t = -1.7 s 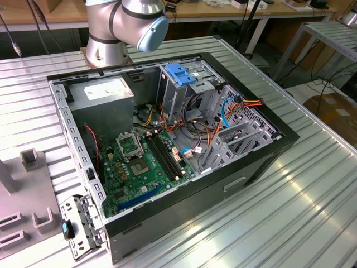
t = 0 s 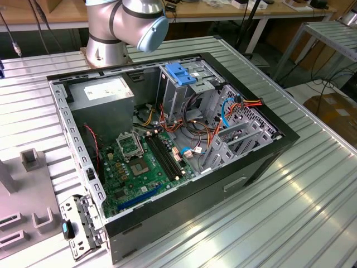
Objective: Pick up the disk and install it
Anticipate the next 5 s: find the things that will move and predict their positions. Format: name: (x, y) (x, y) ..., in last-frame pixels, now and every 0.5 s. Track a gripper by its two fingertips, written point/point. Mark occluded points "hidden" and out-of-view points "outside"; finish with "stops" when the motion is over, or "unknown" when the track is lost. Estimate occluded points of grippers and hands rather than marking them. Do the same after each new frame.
hard disk in blue caddy: (2, 70) (3, 67) (4, 65) (4, 62) (5, 59) (7, 56) (7, 53) (8, 50) (9, 47) (11, 45) (13, 42)

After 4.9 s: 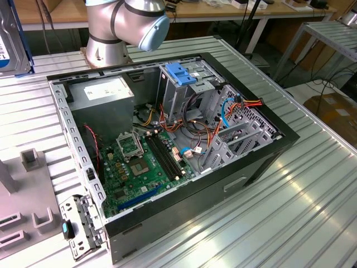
hard disk in blue caddy: (12, 42) (14, 41) (16, 40) (17, 39) (19, 38) (21, 37) (22, 36) (24, 35) (26, 35) (27, 34) (29, 34)

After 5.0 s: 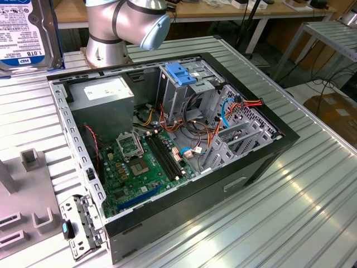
hard disk in blue caddy: (29, 34) (30, 34) (32, 33) (33, 33) (35, 33) (37, 33) (39, 33) (42, 33) (44, 32) (46, 32) (49, 32)
gripper: outside outside outside outside outside outside outside outside/(3, 4) outside/(8, 4) outside/(12, 4) outside/(17, 4)

